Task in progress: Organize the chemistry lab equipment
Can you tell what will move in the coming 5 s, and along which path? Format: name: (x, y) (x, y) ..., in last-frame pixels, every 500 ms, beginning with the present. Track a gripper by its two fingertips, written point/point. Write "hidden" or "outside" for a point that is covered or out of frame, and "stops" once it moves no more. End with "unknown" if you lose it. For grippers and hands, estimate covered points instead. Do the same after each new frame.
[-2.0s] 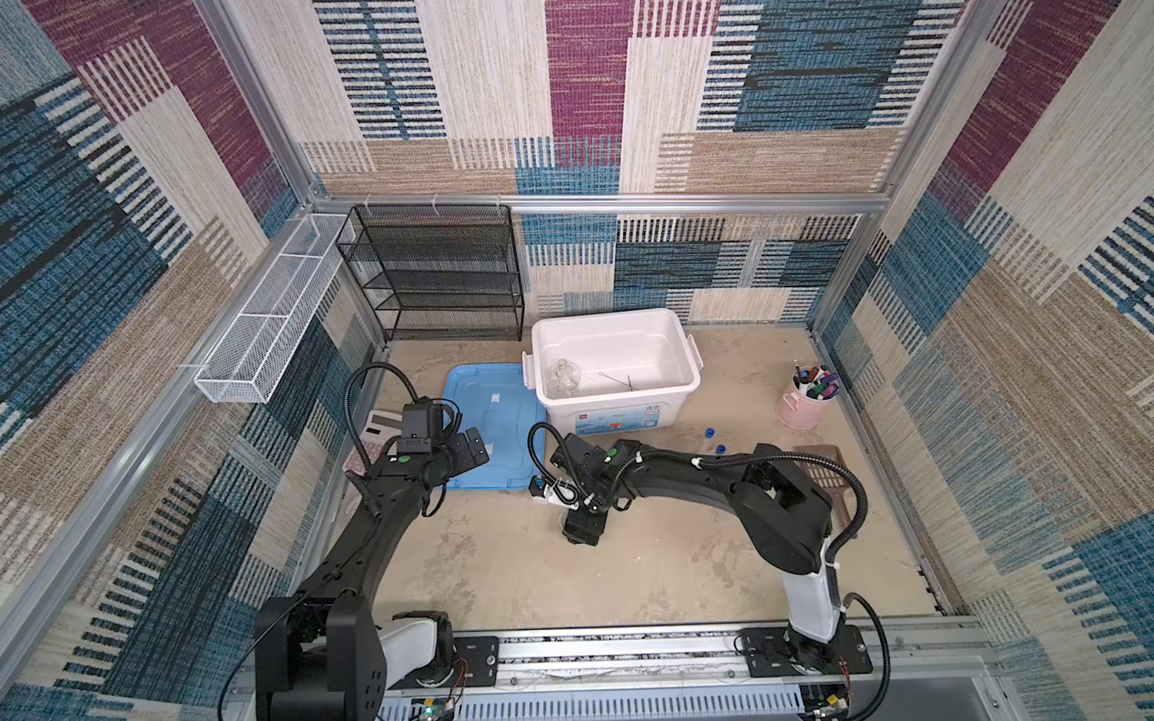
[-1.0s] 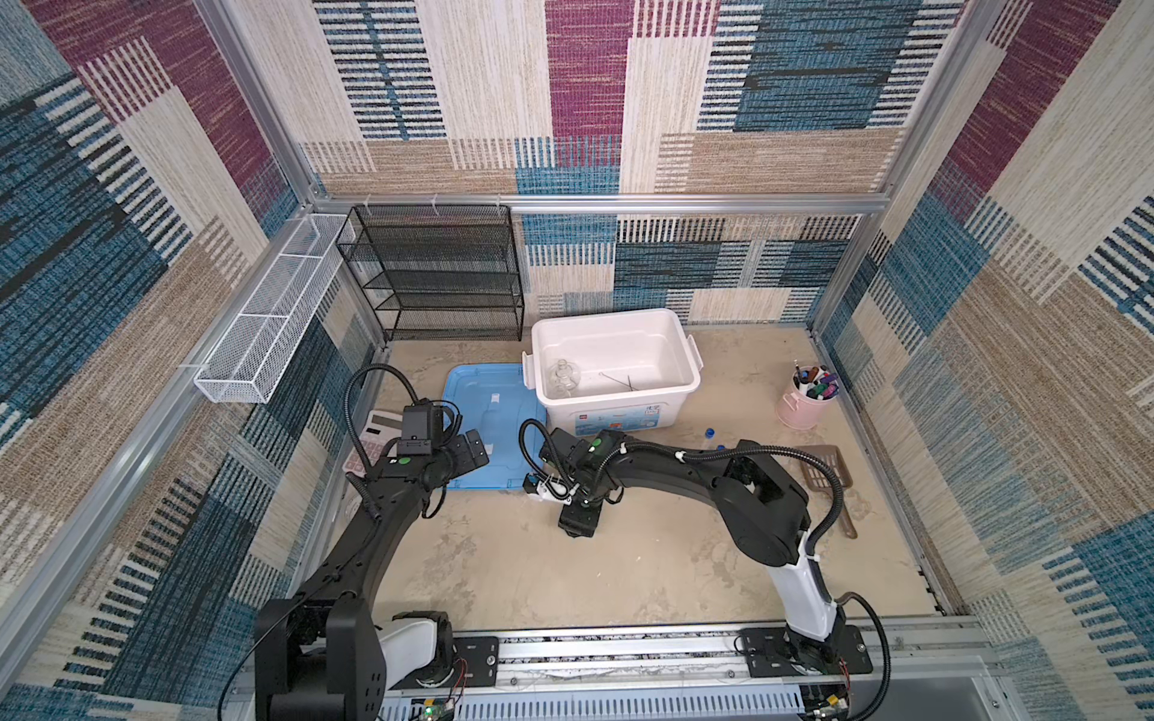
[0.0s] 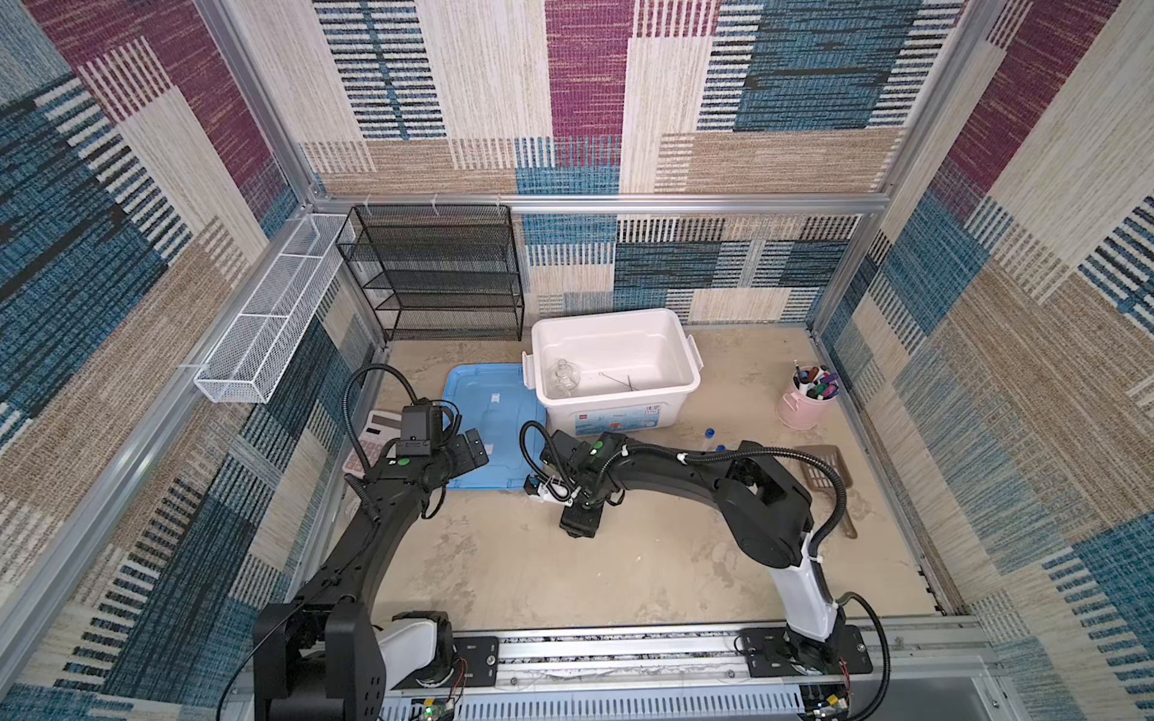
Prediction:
robot's left gripper: (436, 465)/(480, 446) (439, 466)/(483, 447) (441, 466)/(484, 448) (445, 468)/(488, 450) (450, 469)/(492, 453) (453, 470)/(495, 454) (459, 470)/(502, 456) (466, 469)/(509, 456) stops
robot's right gripper: (575, 535)/(583, 506) (577, 532)/(586, 504) (573, 510)/(583, 483) (572, 481)/(583, 454) (575, 435)/(589, 409) (601, 385)/(618, 363) (624, 362)/(643, 346) (625, 364)/(645, 352) (624, 372)/(644, 362) (624, 379)/(644, 371) (628, 384)/(648, 375)

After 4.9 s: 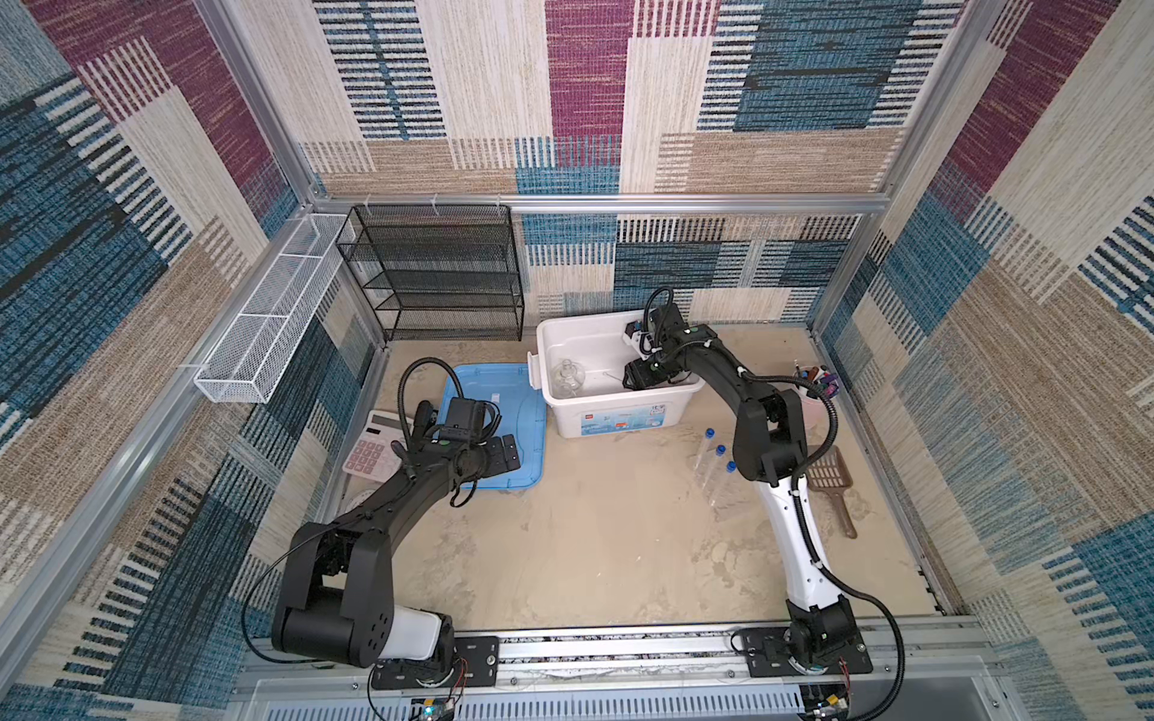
white plastic storage bin: (618, 373) (620, 373) (620, 373) (623, 373) (628, 373) (637, 373) stops
robot's left gripper: (472, 468)/(515, 455) (473, 466)/(516, 454) (481, 470)/(519, 460) (499, 476)/(530, 469) (515, 481)/(540, 475) (530, 479)/(555, 473) (545, 477)/(569, 472) (547, 478)/(572, 473) (497, 474)/(526, 464) (431, 495)/(462, 477) (433, 495)/(454, 483)
robot's right gripper: (627, 384)/(647, 376) (629, 385)/(649, 376) (628, 384)/(650, 375) (626, 378)/(652, 368) (630, 372)/(657, 363) (639, 369)/(667, 362) (641, 369)/(669, 363) (642, 367)/(670, 361) stops

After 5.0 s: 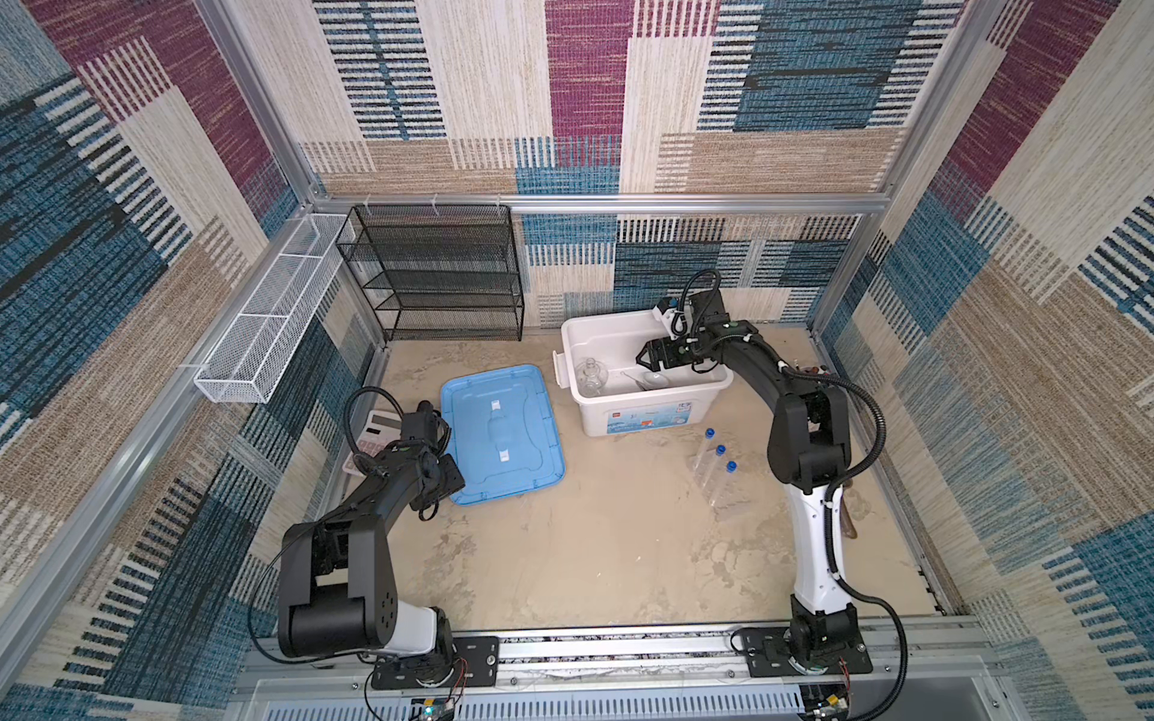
blue plastic lid: (499, 431) (501, 430) (502, 429) (507, 429) (509, 428) (504, 423) (494, 416) (481, 400) (476, 378) (507, 357) (563, 331)
robot's left gripper: (433, 495)/(454, 483) (447, 487)/(457, 482) (459, 486)/(465, 483) (466, 484)/(467, 484) (467, 480)/(468, 480) (460, 474)/(461, 473) (451, 469)/(452, 468) (438, 459)/(439, 458) (432, 443)/(433, 442) (453, 418)/(454, 418) (506, 379)/(507, 378)
robot's right gripper: (638, 359)/(665, 353) (638, 358)/(665, 352) (638, 358)/(665, 351) (638, 358)/(665, 352) (637, 357)/(664, 351) (637, 358)/(663, 353) (633, 354)/(658, 349) (632, 350)/(656, 346) (631, 345)/(654, 341) (635, 331)/(654, 327) (653, 335)/(663, 333)

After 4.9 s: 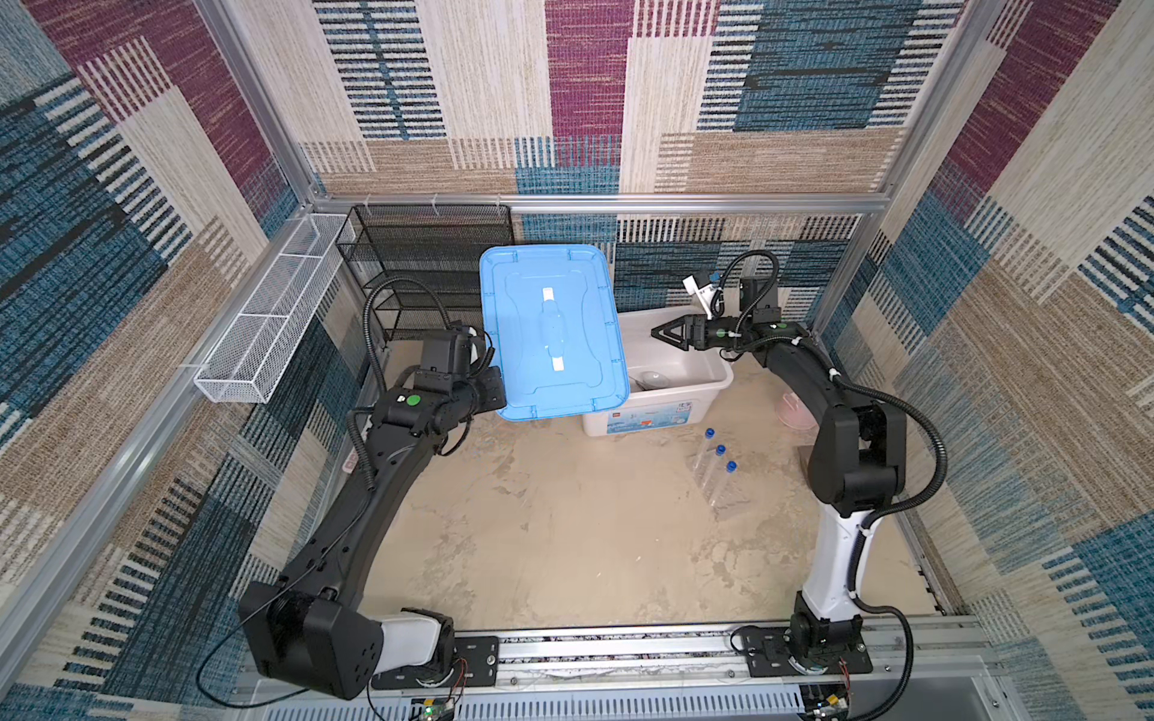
blue plastic lid: (554, 333) (602, 319) (631, 319) (638, 315) (642, 292) (657, 258) (641, 264) (641, 279) (647, 301) (643, 318) (642, 327)
robot's left gripper: (494, 386)/(495, 386) (539, 365)/(540, 365) (565, 362)/(566, 362) (573, 362)/(574, 362) (556, 360)/(585, 357) (541, 351)/(577, 347) (548, 339)/(576, 332) (535, 317)/(550, 303) (548, 306)/(555, 288) (557, 313)/(564, 296) (574, 319)/(580, 305)
robot's right gripper: (652, 332)/(663, 331) (666, 346)/(673, 344) (670, 342)/(673, 341) (674, 339)/(676, 339) (682, 320)/(683, 319) (702, 286)/(707, 285) (677, 287)/(684, 283) (689, 306)/(696, 300) (687, 336)/(692, 330) (680, 343)/(684, 337) (673, 348)/(677, 341)

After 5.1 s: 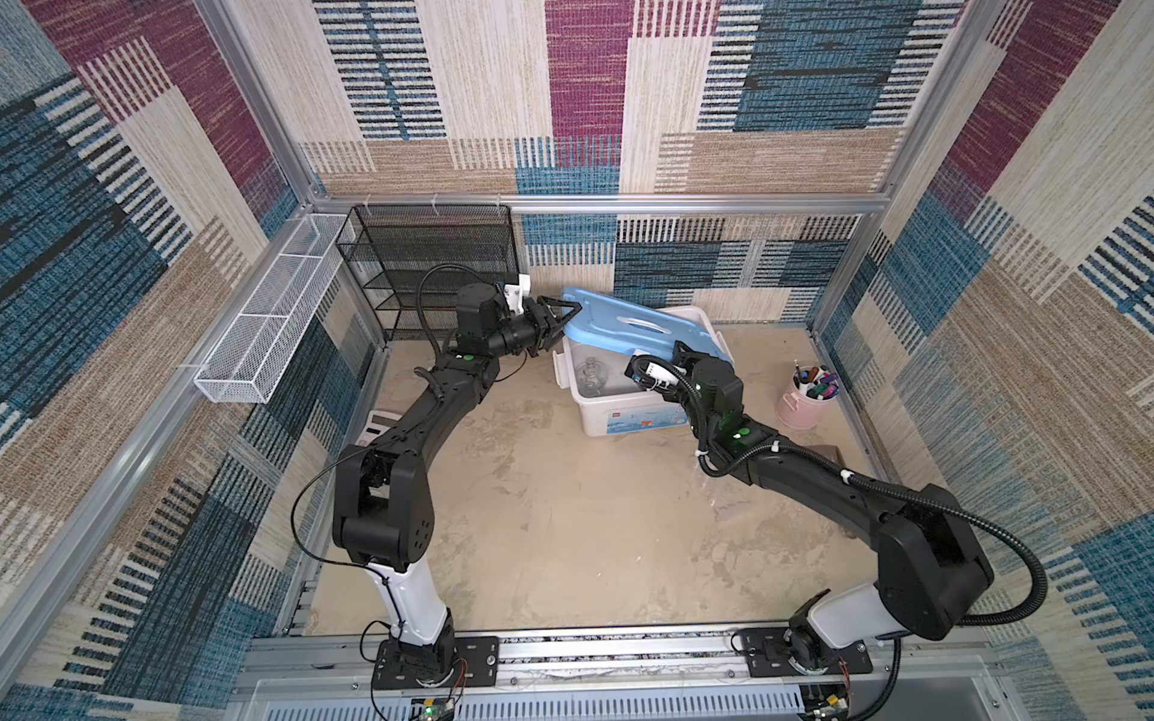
blue plastic lid: (642, 328) (649, 332) (651, 333) (651, 338) (650, 339) (649, 341) (648, 343) (648, 345) (644, 348) stops
robot's left gripper: (576, 320)/(581, 307) (579, 334)/(582, 326) (581, 340)/(583, 334) (583, 345)/(585, 339) (586, 345)/(588, 339) (585, 347)/(587, 341) (583, 352)/(585, 346) (581, 357)/(583, 351) (578, 364)/(580, 357) (574, 372)/(579, 361) (552, 381)/(562, 365)
robot's right gripper: (674, 350)/(678, 342) (672, 358)/(677, 348) (670, 370)/(678, 351) (677, 378)/(689, 353) (670, 385)/(687, 351) (668, 387)/(690, 351) (687, 351)/(723, 326) (709, 344)/(739, 340) (708, 346)/(731, 347) (704, 348)/(724, 350) (704, 348)/(722, 350)

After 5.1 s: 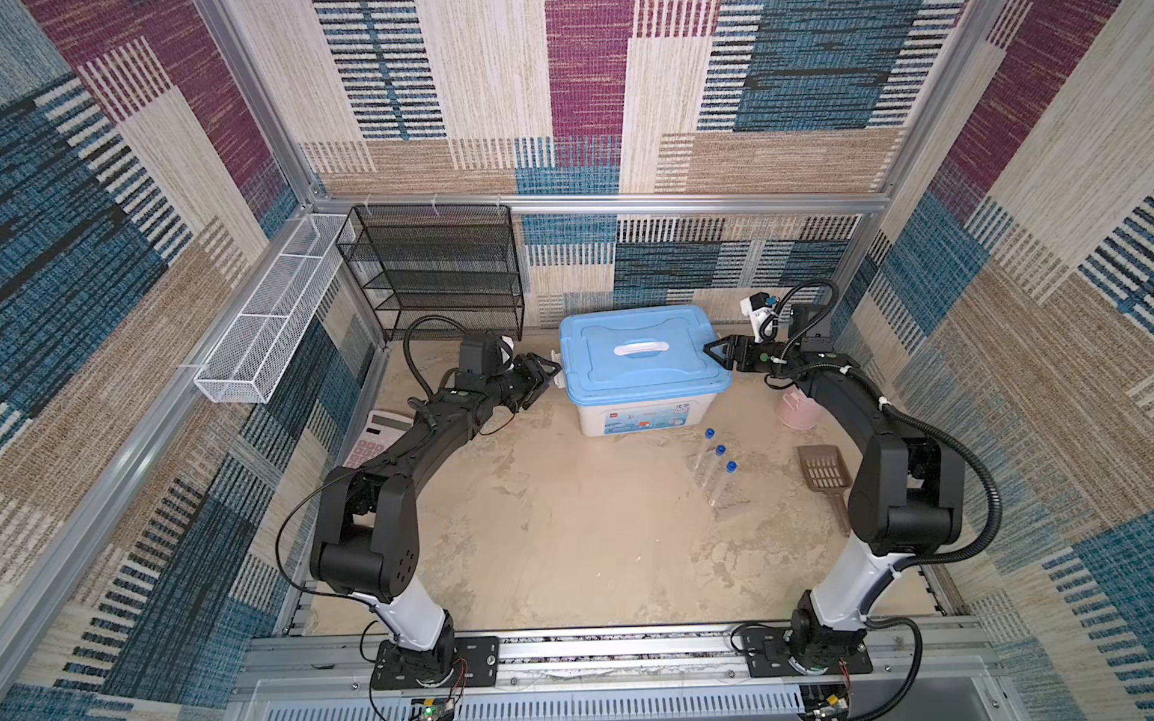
blue plastic lid: (640, 353) (628, 355) (618, 355) stops
white plastic storage bin: (640, 373) (627, 372) (618, 371) stops
robot's left gripper: (548, 384)/(561, 367) (541, 376)/(558, 357) (532, 377)/(549, 359) (530, 371)/(546, 355) (531, 369)/(545, 354) (532, 368)/(545, 355) (534, 367)/(544, 356) (537, 363)/(545, 355) (536, 363)/(545, 354) (517, 371)/(542, 349) (465, 403)/(505, 385)
robot's right gripper: (704, 348)/(722, 349) (692, 351)/(709, 351) (674, 354)/(690, 353) (686, 345)/(713, 346) (686, 354)/(708, 361) (683, 353)/(698, 364) (683, 351)/(696, 362) (682, 343)/(697, 351) (677, 340)/(694, 347) (694, 332)/(721, 336) (752, 375)/(798, 377)

